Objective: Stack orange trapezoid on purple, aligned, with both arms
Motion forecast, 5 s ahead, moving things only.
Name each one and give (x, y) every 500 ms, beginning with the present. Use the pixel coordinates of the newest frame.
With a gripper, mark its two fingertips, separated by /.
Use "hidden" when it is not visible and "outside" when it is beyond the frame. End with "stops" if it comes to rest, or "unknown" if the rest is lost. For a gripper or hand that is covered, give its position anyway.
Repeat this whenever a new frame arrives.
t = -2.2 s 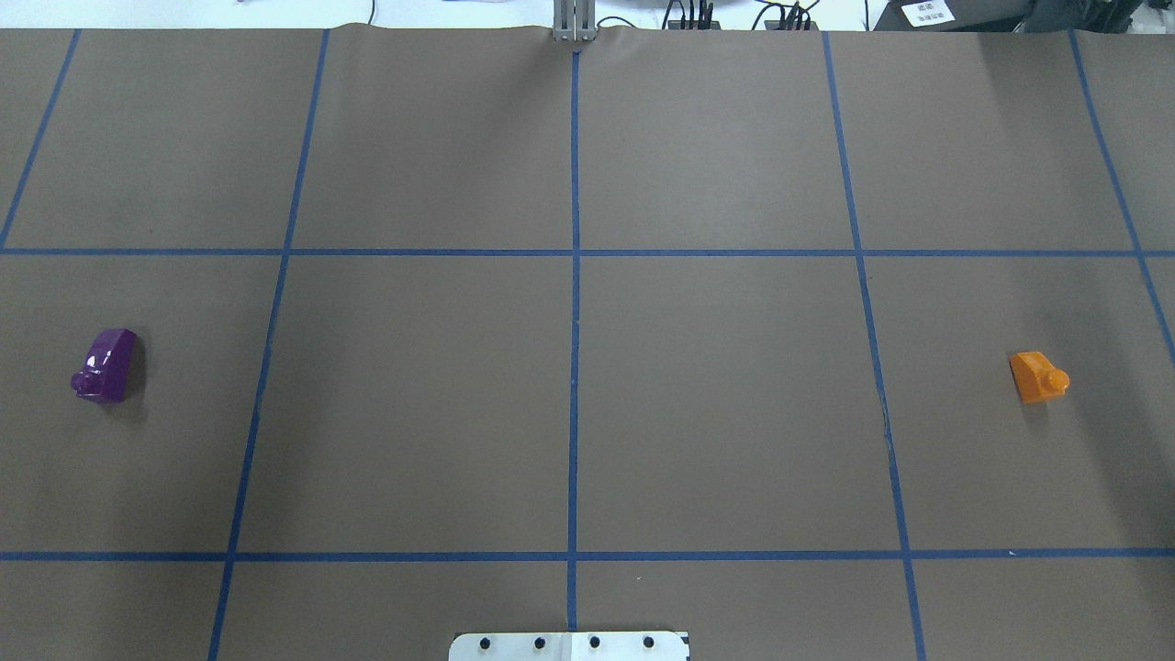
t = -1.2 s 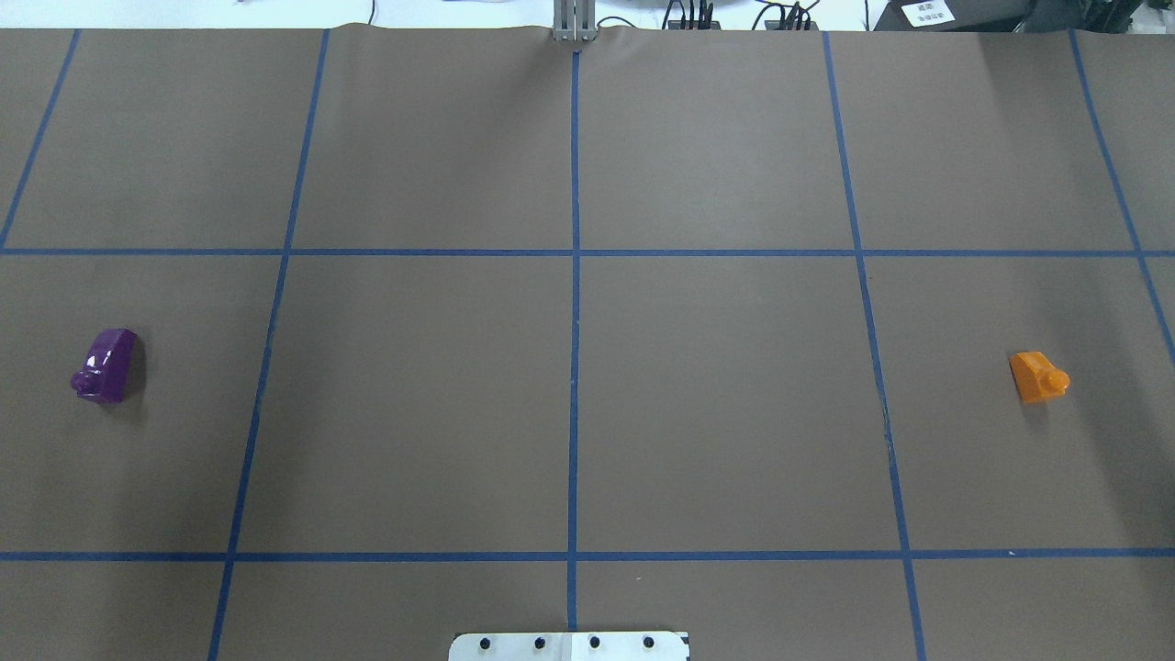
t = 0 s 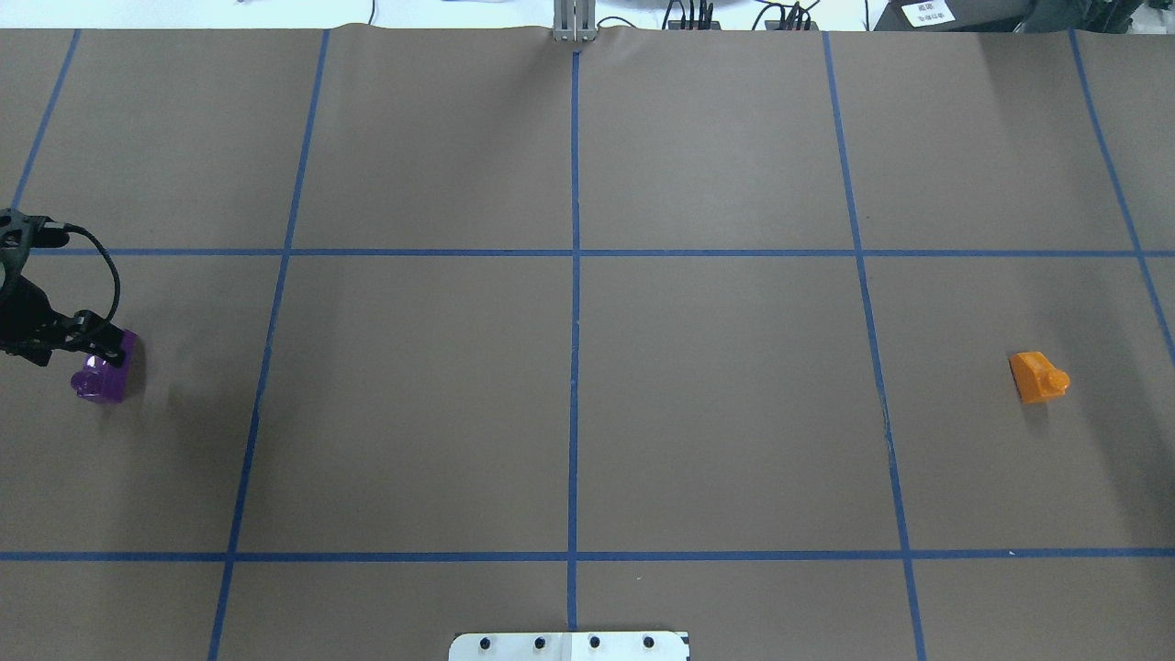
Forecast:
purple trapezoid block: (105, 365) (105, 365) (161, 347) (224, 327) (430, 369) (535, 364) (572, 362) stops
robot's left gripper: (48, 360)/(118, 362) (81, 375)/(128, 377) (116, 363)/(142, 365) (250, 338)/(275, 342) (428, 382)/(455, 386) (531, 376)/(558, 379) (564, 374)/(590, 375) (570, 377)/(595, 377) (566, 375)/(592, 375) (566, 375)/(591, 374) (555, 373)/(602, 372)

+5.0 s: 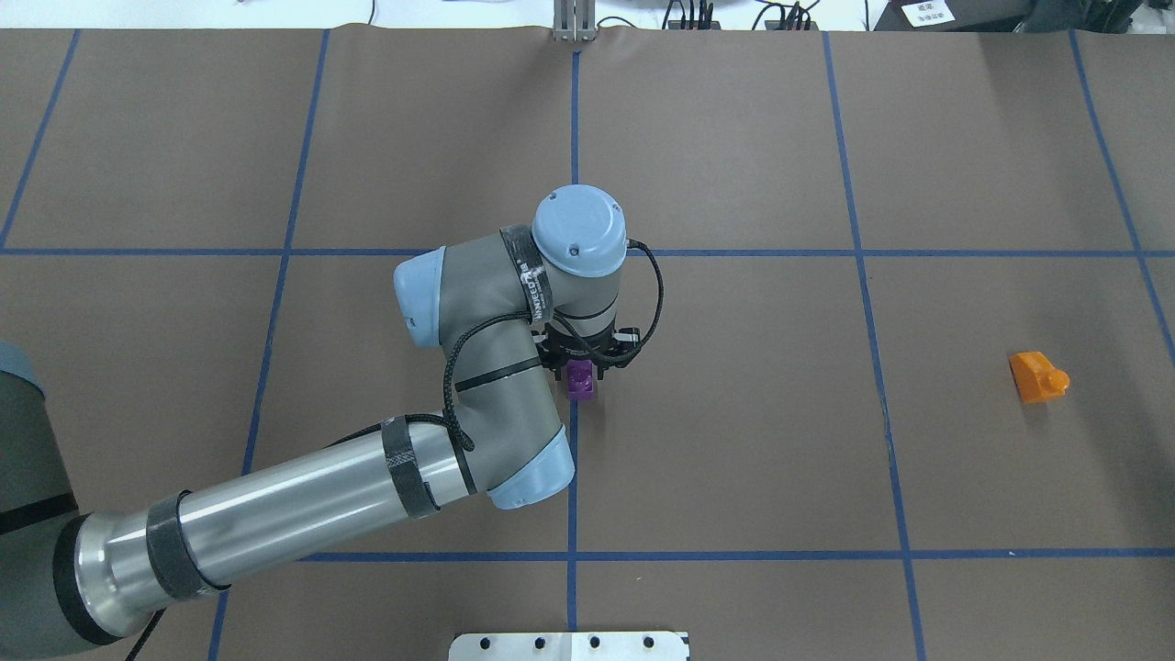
orange trapezoid block: (1037, 376) (1037, 376) (1037, 376) (1037, 376) (1039, 378) (1041, 378) (1016, 373) (899, 349) (783, 326) (682, 331) (586, 348)
robot's left gripper: (556, 373)/(601, 373) (552, 346)/(622, 341) (545, 327)/(620, 320) (544, 327)/(619, 320) (545, 330)/(620, 322) (546, 331)/(620, 323) (546, 330)/(620, 321) (512, 325)/(587, 318) (385, 319)/(459, 322) (238, 310)/(313, 320) (197, 307)/(273, 318)
robot's right gripper: outside outside (1069, 329)/(1134, 326) (1015, 358)/(1079, 354) (1004, 380)/(1063, 374) (1014, 389)/(1057, 385) (1017, 385)/(1040, 382) (920, 349)/(942, 347) (721, 336)/(746, 334) (561, 346)/(589, 344) (548, 365)/(575, 362)

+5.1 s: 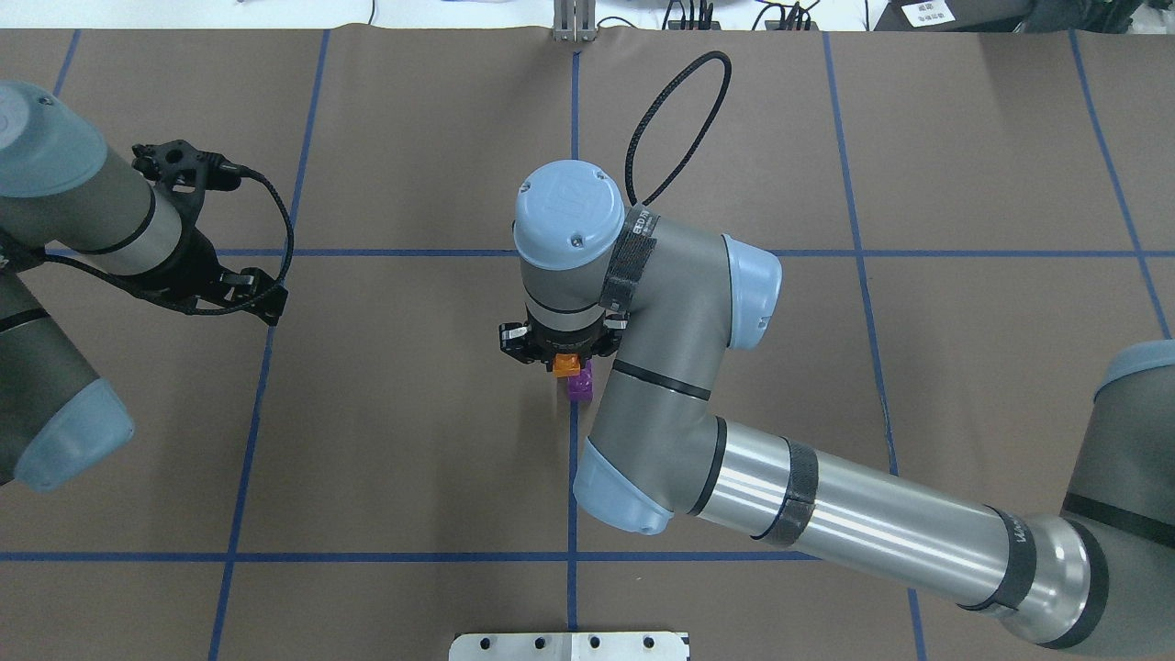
robot's left gripper: (197, 307)/(273, 318) (197, 308)/(274, 319) (198, 308)/(274, 319) (199, 308)/(275, 319) (200, 308)/(276, 319) (201, 308)/(277, 319) (202, 307)/(278, 317) (203, 307)/(279, 317) (204, 307)/(280, 317) (204, 306)/(281, 316) (148, 280)/(224, 295)
robot's right gripper: (550, 365)/(576, 363) (562, 368)/(589, 366) (569, 371)/(595, 369) (570, 371)/(596, 369) (564, 369)/(590, 366) (563, 367)/(589, 364) (564, 367)/(590, 365) (567, 368)/(593, 365) (563, 363)/(601, 361) (547, 334)/(620, 334) (721, 274)/(795, 285)

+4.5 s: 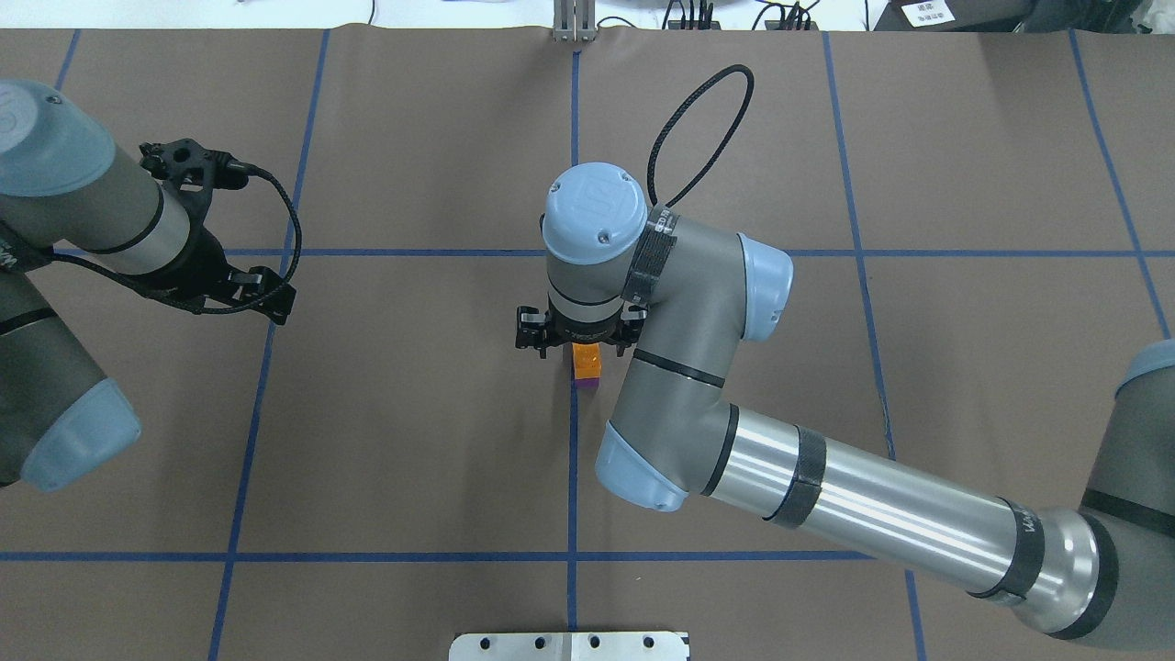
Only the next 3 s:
robot's left gripper: (203, 305)/(280, 316) (135, 275)/(211, 292) outside outside outside outside outside
robot's right gripper: (554, 329)/(627, 330) (742, 270)/(816, 280) (1013, 257)/(1086, 256) outside outside outside outside

